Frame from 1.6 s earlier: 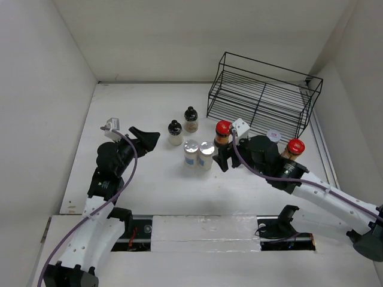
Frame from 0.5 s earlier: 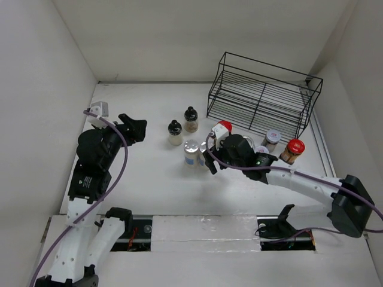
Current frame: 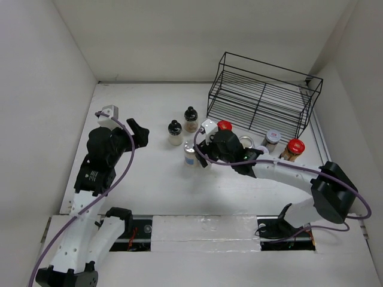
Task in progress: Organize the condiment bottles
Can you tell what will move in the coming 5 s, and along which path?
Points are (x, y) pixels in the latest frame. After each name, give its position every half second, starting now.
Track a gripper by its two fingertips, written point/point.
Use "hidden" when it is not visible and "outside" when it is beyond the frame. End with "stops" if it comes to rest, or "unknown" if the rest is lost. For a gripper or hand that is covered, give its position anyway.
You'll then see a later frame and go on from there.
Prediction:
silver-lid jar with blue label: (206, 155) (213, 126) (219, 97) (239, 52) (240, 52) (237, 57) (233, 63) stops
robot's left gripper: (129, 132)/(148, 129) (130, 132)/(148, 130) (128, 132)/(147, 129) (129, 132)/(147, 130) (129, 132)/(147, 130) (129, 132)/(148, 130) (129, 132)/(148, 130) (129, 132)/(148, 130) (130, 132)/(144, 130) (136, 131)/(138, 130) (131, 131)/(143, 129)
robot's right gripper: (196, 156)/(210, 144) (201, 153)/(211, 144) (212, 92)/(226, 85) (232, 39)/(246, 36) (234, 39)/(249, 37) (231, 46)/(245, 44) (227, 55)/(240, 53) (222, 52)/(240, 50) (233, 60)/(233, 60) (194, 157)/(207, 141) (185, 157)/(199, 143)

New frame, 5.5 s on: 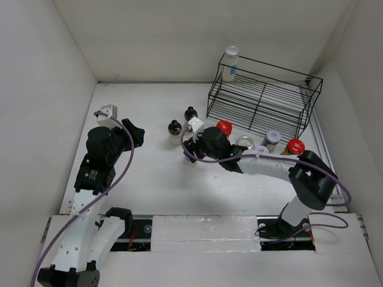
silver-lid jar with blue label: (191, 152) (233, 76) (254, 49) (251, 63) (245, 69) stops
red-lid sauce jar: (223, 134) (223, 134) (223, 134) (223, 134) (223, 134) (223, 134) (223, 134) (223, 134) (223, 134) (238, 98) (273, 59)
robot's right gripper: (183, 152)/(193, 142) (230, 69)/(245, 64) (247, 44)/(261, 41) (246, 59)/(259, 57) (239, 64)/(253, 62) (246, 55)/(262, 53) (221, 123)/(239, 118) (213, 131)/(230, 124) (215, 131)/(229, 126) (229, 96)/(245, 92) (270, 45)/(287, 44)

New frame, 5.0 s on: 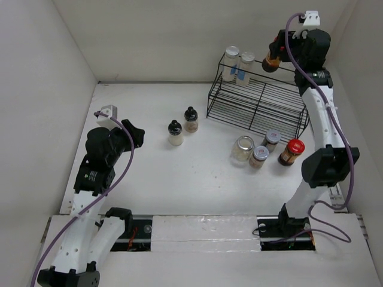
red-lid sauce jar: (275, 56) (269, 62) (262, 69) (259, 74) stops
red-lid sauce jar: (291, 152) (291, 152) (291, 152) (291, 152) (291, 152) (291, 152) (292, 152) (293, 147) (293, 91) (285, 61) (277, 72)
robot's right gripper: (270, 44)/(287, 44) (265, 52)/(281, 52) (254, 65)/(268, 64) (258, 55)/(277, 54) (294, 103)/(314, 112) (288, 137)/(307, 148) (288, 141)/(303, 150) (294, 141)/(308, 150) (294, 74)/(309, 79) (286, 40)/(302, 44) (275, 57)/(290, 59)

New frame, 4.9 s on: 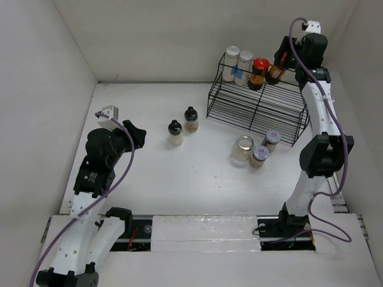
red-lid sauce jar: (279, 68) (278, 74) (279, 78) stops
black-cap bottle of brown seasoning: (191, 120) (191, 120) (191, 120) (191, 120) (191, 120) (192, 118) (197, 108) (216, 90) (224, 83) stops
robot's right gripper: (276, 54)/(292, 56) (274, 65)/(291, 67) (276, 57)/(294, 59) (201, 104)/(215, 96) (186, 116)/(201, 108) (185, 119)/(196, 113) (195, 99)/(206, 93) (221, 71)/(235, 68) (215, 83)/(232, 78) (203, 91)/(221, 84) (169, 143)/(182, 132)

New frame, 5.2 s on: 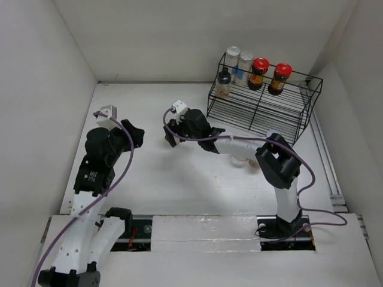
black-cap bottle of white seasoning: (175, 133) (178, 131) (212, 106) (243, 83) stops
wide clear glass jar: (242, 149) (242, 149) (242, 149) (242, 149) (242, 149) (242, 149) (242, 148) (241, 147) (247, 135) (264, 96) (261, 95)
robot's right gripper: (165, 138)/(179, 126) (166, 131)/(176, 124) (206, 93)/(219, 87) (241, 79)/(254, 78) (233, 80)/(252, 78) (252, 90)/(252, 90) (240, 139)/(260, 138) (233, 142)/(249, 140) (236, 131)/(252, 129) (264, 78)/(281, 81) (256, 86)/(273, 88)

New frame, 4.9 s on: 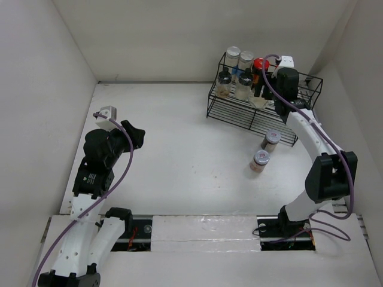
small white-lid jar: (260, 161) (260, 161) (260, 161) (260, 161) (270, 137) (286, 100) (280, 104) stops
small white-lid jar: (271, 141) (271, 141) (271, 141) (271, 141) hidden (271, 141) (271, 141) (271, 141) (271, 141) (271, 141) (267, 147)
robot's right gripper: (257, 86)/(273, 88) (263, 84)/(285, 86) (255, 140)/(276, 143) (252, 156)/(271, 159) (249, 150)/(264, 151) (280, 93)/(296, 98) (274, 98)/(291, 102) (281, 91)/(302, 98) (264, 134)/(283, 140) (265, 130)/(280, 135) (264, 134)/(277, 138)

